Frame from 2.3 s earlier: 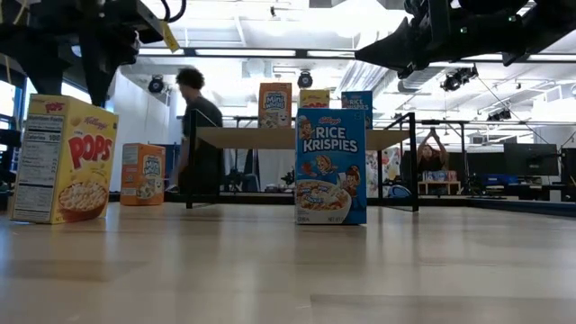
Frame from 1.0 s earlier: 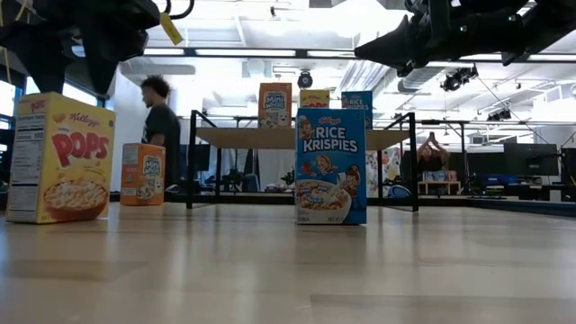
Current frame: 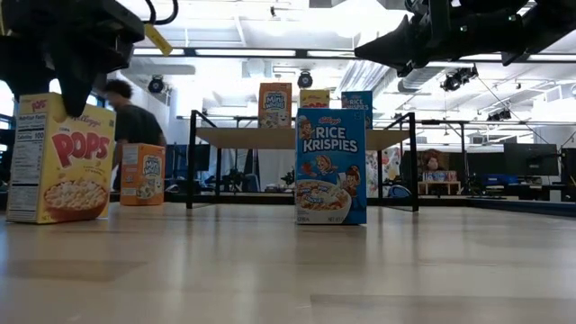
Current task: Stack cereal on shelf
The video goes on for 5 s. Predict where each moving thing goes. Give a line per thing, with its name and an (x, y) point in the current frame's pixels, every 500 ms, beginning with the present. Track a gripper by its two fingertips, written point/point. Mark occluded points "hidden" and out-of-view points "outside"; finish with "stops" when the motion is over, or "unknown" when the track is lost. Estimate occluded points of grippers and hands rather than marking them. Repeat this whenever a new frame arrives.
yellow Corn Pops cereal box: (60, 158) (133, 140) (233, 132) (273, 149) (275, 154) (273, 163) (269, 170) stops
robot's left gripper: (41, 125)/(74, 117) (122, 107)/(140, 97) (222, 113)/(232, 103) (260, 133)/(262, 126) (262, 135)/(262, 128) (263, 142)/(264, 136) (264, 141)/(266, 132) (272, 57)/(270, 44) (242, 41)/(241, 32) (211, 53)/(210, 46) (208, 59)/(207, 52)
robot's right gripper: (355, 51)/(355, 51) (355, 51)/(355, 51) (355, 51)/(355, 51) (355, 52)/(355, 52) (355, 53)/(355, 53) (355, 54)/(355, 54) (355, 54)/(355, 54) (354, 56)/(354, 60) (322, 51)/(321, 67) (278, 84)/(277, 99) (270, 126)/(270, 134)

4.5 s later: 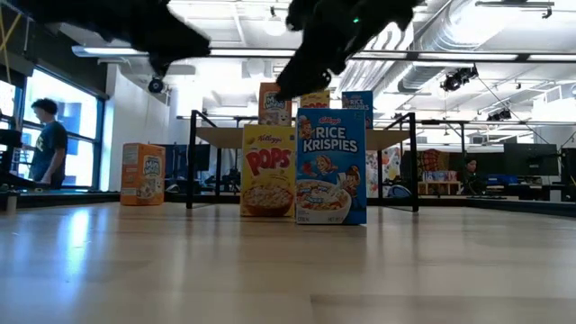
yellow Corn Pops cereal box: (267, 171) (267, 171) (267, 171) (267, 139) (295, 96) (313, 90) (314, 104) stops
robot's left gripper: (211, 53)/(210, 46) (208, 59)/(207, 52) (201, 78)/(201, 73) (200, 75)/(199, 69) (200, 75)/(200, 69) (200, 75)/(200, 70) (200, 75)/(200, 69) (200, 75)/(199, 70) (199, 77)/(199, 71) (201, 71)/(201, 69) (196, 65)/(196, 65)
robot's right gripper: (278, 84)/(277, 99) (270, 126)/(270, 134) (275, 143)/(275, 149) (272, 131)/(272, 135) (304, 49)/(301, 53) (322, 83)/(321, 85) (319, 94)/(318, 95) (320, 96)/(320, 96) (318, 86)/(318, 86) (325, 40)/(323, 46) (304, 58)/(304, 61)

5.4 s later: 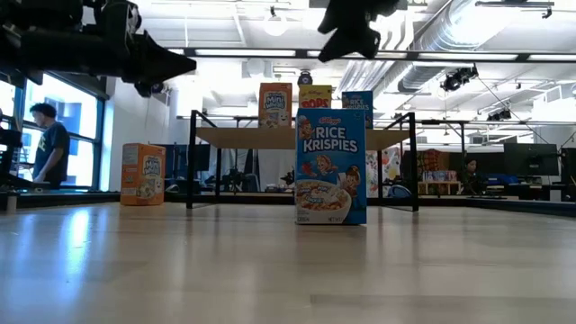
blue Rice Krispies cereal box: (330, 167) (327, 161) (323, 155) (319, 148) (337, 97) (355, 93) (358, 105) (359, 109) stops
robot's right gripper: (321, 31)/(321, 58) (328, 92)/(327, 112) (332, 122)/(330, 132) (329, 117)/(328, 125) (342, 49)/(340, 55) (358, 73)/(357, 73) (357, 91)/(356, 91) (360, 93)/(360, 92) (356, 85)/(357, 83) (370, 63)/(372, 63) (378, 90)/(379, 89)

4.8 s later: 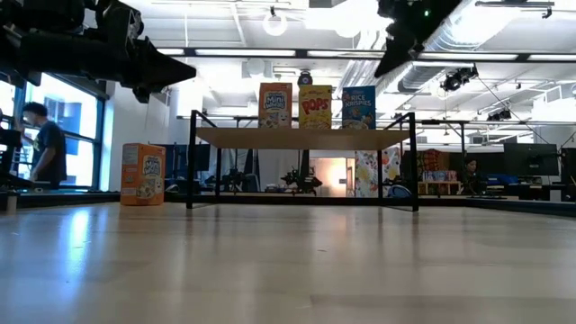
robot's left gripper: (197, 73)/(197, 72) (197, 74)/(197, 74) (197, 75)/(197, 74) (197, 71)/(197, 70) (195, 89)/(195, 89) (197, 113)/(197, 113) (192, 132)/(192, 132) stops
robot's right gripper: (375, 78)/(375, 78) (372, 100)/(372, 100) (366, 100)/(366, 100) (330, 82)/(330, 82) (350, 76)/(350, 76) outside/(536, 12) outside outside outside outside outside

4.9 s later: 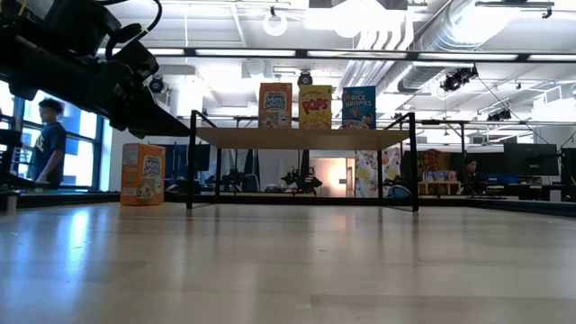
yellow Corn Pops cereal box: hidden hidden hidden hidden hidden hidden hidden (491, 211) (491, 211) (486, 212) (479, 213)
robot's left gripper: (191, 133)/(191, 132) (191, 133)/(191, 133) (191, 133)/(191, 132) (191, 132)/(191, 132) (191, 132)/(191, 132) (193, 111)/(193, 110) (215, 106)/(215, 106) (225, 89)/(225, 88) (256, 104)/(256, 103) (300, 161)/(300, 160) (300, 168)/(301, 167)
robot's right gripper: outside outside outside outside outside outside outside (541, 169)/(541, 169) (479, 142)/(479, 142) (472, 184)/(472, 184) (439, 154)/(439, 154)

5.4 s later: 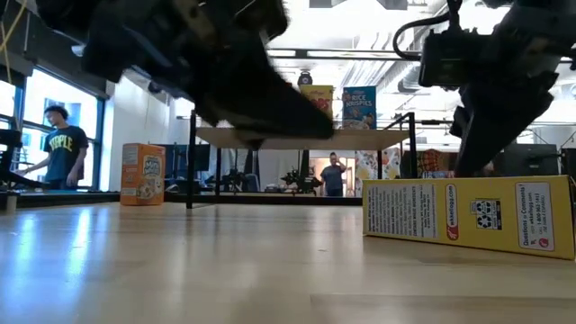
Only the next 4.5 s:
yellow Corn Pops cereal box: (473, 214) (475, 214) (481, 212) (484, 212) (478, 208) (433, 186) (380, 162) (371, 162) (362, 162) (352, 157)
robot's left gripper: (334, 136)/(334, 135) (379, 195)/(379, 195) (374, 191)/(375, 191) (379, 203)/(380, 203) (379, 207)/(380, 206) (374, 173)/(375, 172) (365, 171)/(366, 170) (347, 145)/(348, 145) (335, 124)/(335, 124) (322, 109)/(323, 110)
robot's right gripper: (460, 176)/(460, 176) (452, 178)/(452, 178) (453, 188)/(453, 188) (461, 218)/(461, 218) (441, 206)/(441, 206) (437, 202)/(437, 202) (417, 185)/(417, 185) (398, 163)/(398, 163) (385, 139)/(385, 139) (386, 114)/(386, 114)

